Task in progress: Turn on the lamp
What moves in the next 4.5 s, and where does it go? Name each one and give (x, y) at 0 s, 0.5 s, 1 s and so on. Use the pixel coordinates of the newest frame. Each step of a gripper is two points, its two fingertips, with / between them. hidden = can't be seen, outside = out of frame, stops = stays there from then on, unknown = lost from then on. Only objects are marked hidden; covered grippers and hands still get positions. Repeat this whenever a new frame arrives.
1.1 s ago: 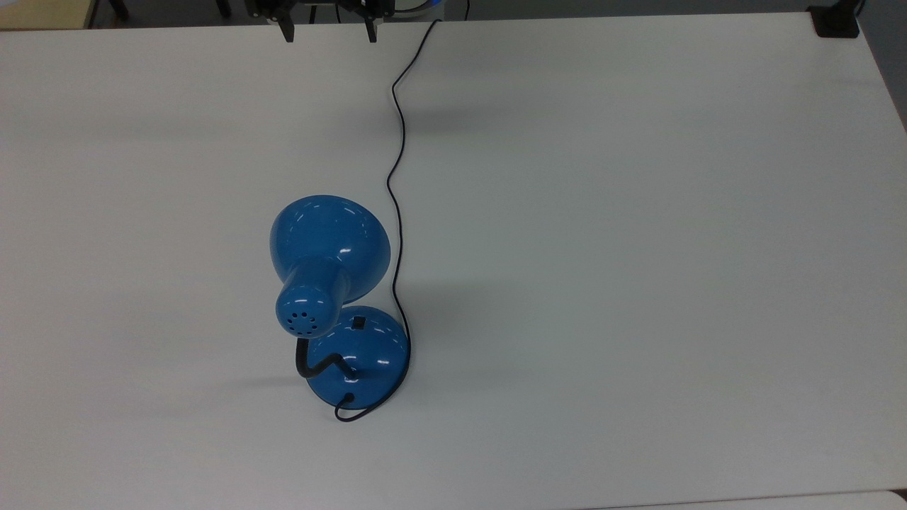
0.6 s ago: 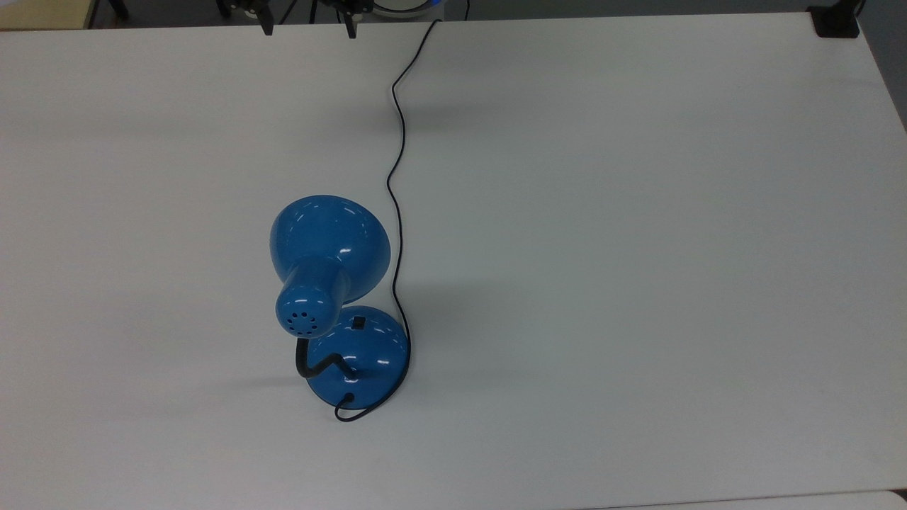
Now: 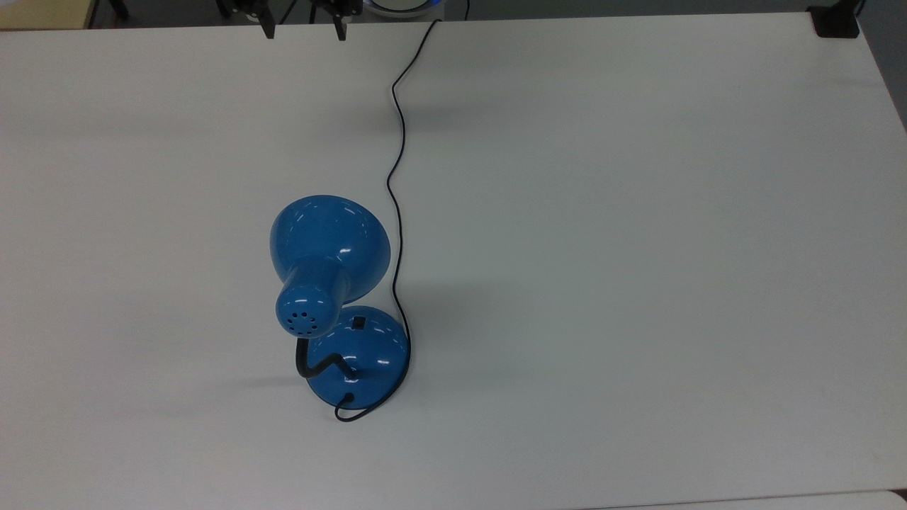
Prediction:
gripper: (278, 37)/(340, 37) (314, 77)/(315, 77) (321, 198)/(322, 198) (348, 268)/(348, 268) (357, 311)/(358, 311) (358, 317)/(359, 317) (360, 329)/(360, 329) (370, 334)/(371, 334) (375, 338)/(375, 338) (382, 267)/(383, 267)

